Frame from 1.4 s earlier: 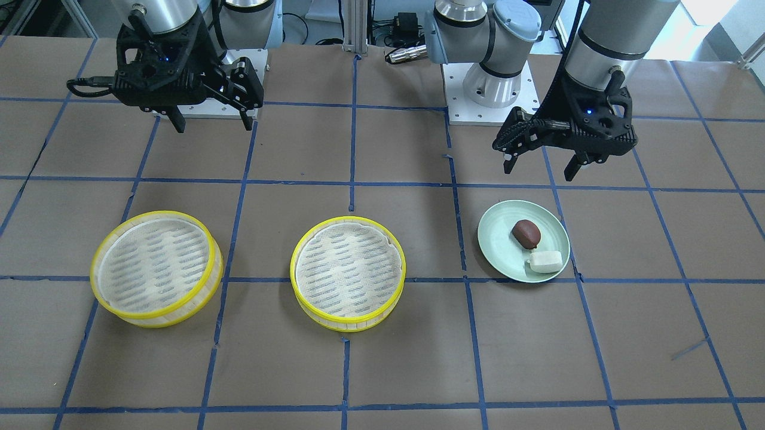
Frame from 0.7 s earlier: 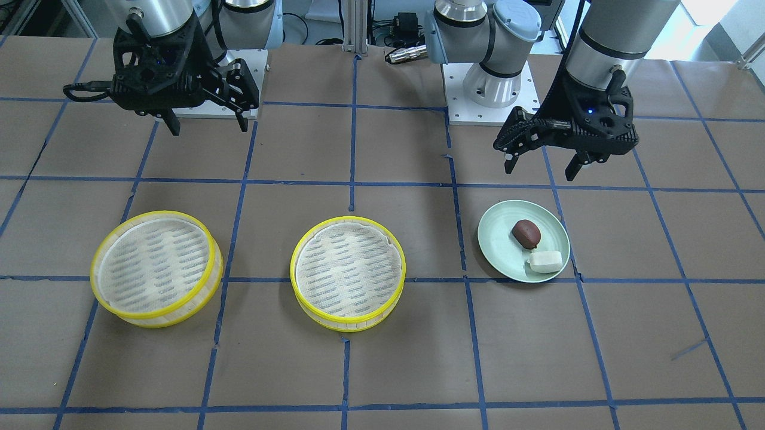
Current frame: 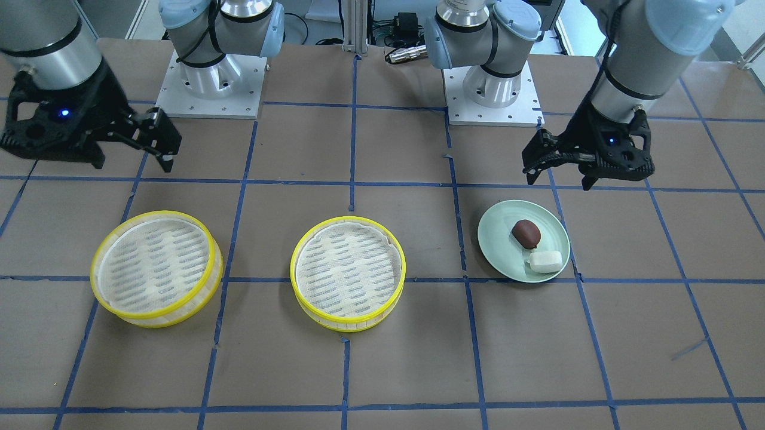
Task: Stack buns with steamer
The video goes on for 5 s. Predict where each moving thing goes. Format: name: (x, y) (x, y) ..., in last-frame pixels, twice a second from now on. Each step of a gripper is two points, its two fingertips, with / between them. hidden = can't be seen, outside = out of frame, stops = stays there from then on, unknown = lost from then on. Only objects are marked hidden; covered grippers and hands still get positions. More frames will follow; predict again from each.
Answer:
yellow-rimmed steamer basket: (157, 269) (157, 269) (157, 269) (157, 269) (157, 266) (158, 263) (147, 251) (133, 236) (138, 235) (186, 239) (263, 246)
white bun: (545, 262) (545, 262) (545, 262) (545, 262) (529, 263) (514, 265) (446, 260) (368, 255) (362, 263) hidden hidden
robot's left gripper: (587, 191)/(538, 186) (588, 234)/(546, 230) (563, 249)/(526, 248) (550, 254)/(536, 254) (553, 258)/(552, 258) (519, 254)/(518, 254) (430, 245)/(429, 245) (360, 242)/(360, 243) (352, 247)/(339, 248) (385, 254)/(341, 254) (481, 278)/(433, 275)
robot's right gripper: (152, 184)/(90, 180) (108, 277)/(54, 279) (113, 272)/(68, 272) (117, 259)/(79, 259) (111, 255)/(97, 255) (105, 255)/(101, 255) (84, 243)/(79, 243) (71, 228)/(67, 228) (75, 228)/(70, 228) (114, 233)/(109, 233) (226, 238)/(221, 238)

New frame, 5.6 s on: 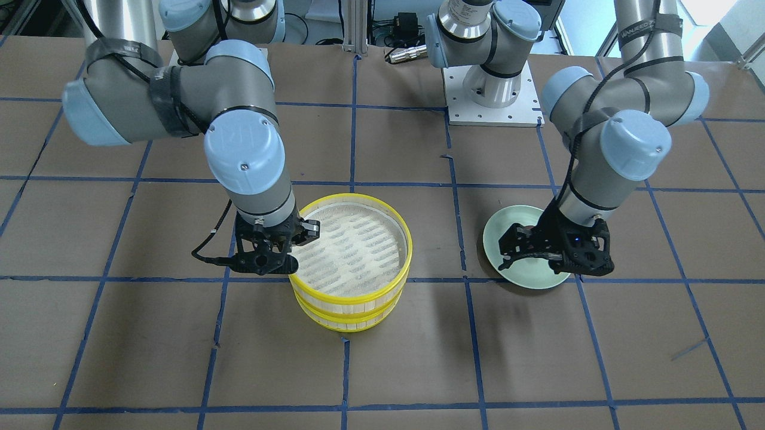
brown bun: hidden hidden (532, 242) (534, 246) (515, 248) (486, 249) (429, 246) (365, 241) (357, 242) (371, 241) (381, 238)
robot's left gripper: (568, 261)/(526, 256) (559, 244)/(523, 241) (542, 238)/(513, 237) (537, 244)/(531, 244) (543, 247)/(539, 247) (503, 244)/(499, 244) (409, 228)/(404, 228) (372, 232)/(355, 233) (387, 232)/(342, 233) (478, 236)/(427, 228) (585, 178)/(528, 171)
robot's right gripper: (292, 245)/(288, 245) (289, 248)/(285, 248) (291, 254)/(286, 253) (290, 256)/(285, 255) (302, 253)/(268, 252) (261, 203)/(205, 200) (231, 130)/(171, 129) (230, 119)/(169, 118) stops

